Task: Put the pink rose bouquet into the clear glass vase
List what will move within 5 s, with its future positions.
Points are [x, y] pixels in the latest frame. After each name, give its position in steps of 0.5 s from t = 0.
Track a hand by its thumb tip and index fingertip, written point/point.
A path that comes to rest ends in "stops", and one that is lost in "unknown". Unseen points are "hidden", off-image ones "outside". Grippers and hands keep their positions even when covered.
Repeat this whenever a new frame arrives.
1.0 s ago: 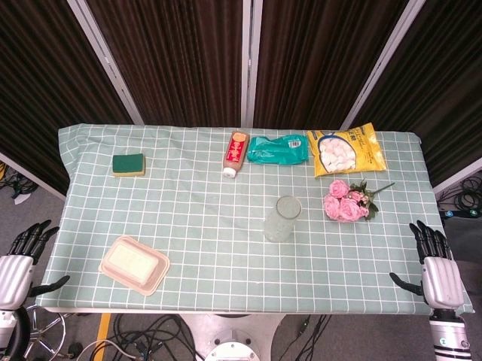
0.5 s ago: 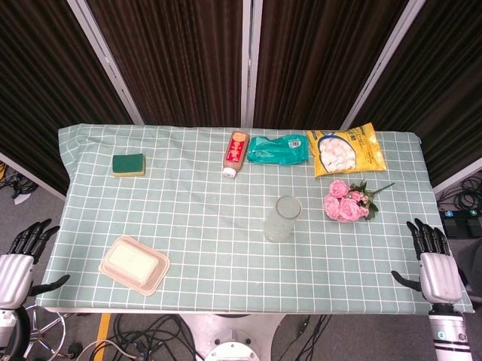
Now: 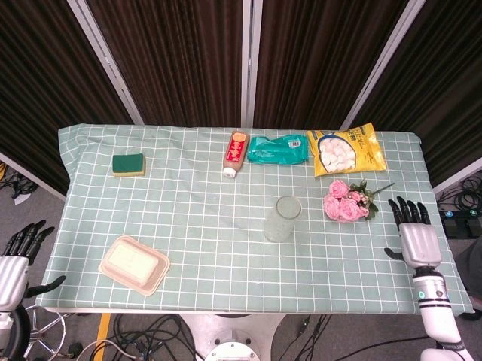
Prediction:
pink rose bouquet: [351, 201] [351, 201] [351, 201] [352, 201] [357, 197] [362, 185] [376, 161] [363, 154] [336, 162] [337, 163] [331, 177]
left robot hand: [65, 277]/[53, 228] [58, 277]/[46, 228] [55, 277]/[42, 228] [54, 278]/[41, 229] [56, 278]/[42, 229] [60, 278]/[48, 229] [64, 278]/[53, 229] [65, 278]/[53, 229] [67, 277]/[56, 228] [75, 277]/[64, 228] [75, 275]/[65, 226]
right robot hand: [385, 249]/[389, 200] [360, 229]/[357, 183] [348, 222]/[343, 179] [343, 219]/[340, 183] [348, 213]/[347, 185] [354, 204]/[357, 173] [366, 181]/[378, 140] [345, 159]/[366, 126] [328, 161]/[351, 134] [330, 158]/[354, 136] [319, 169]/[346, 147]

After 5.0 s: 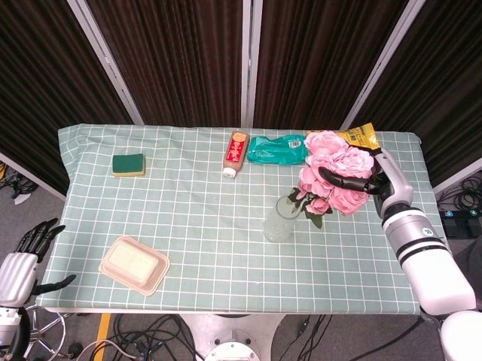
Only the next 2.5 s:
pink rose bouquet: [331, 177] [324, 179] [306, 183] [301, 189] [309, 190] [316, 193]
right robot hand: [319, 169]/[346, 147] [314, 172]/[341, 152] [301, 178]/[323, 157] [302, 189]/[317, 154] [341, 191]/[365, 140] [391, 219]/[421, 162]

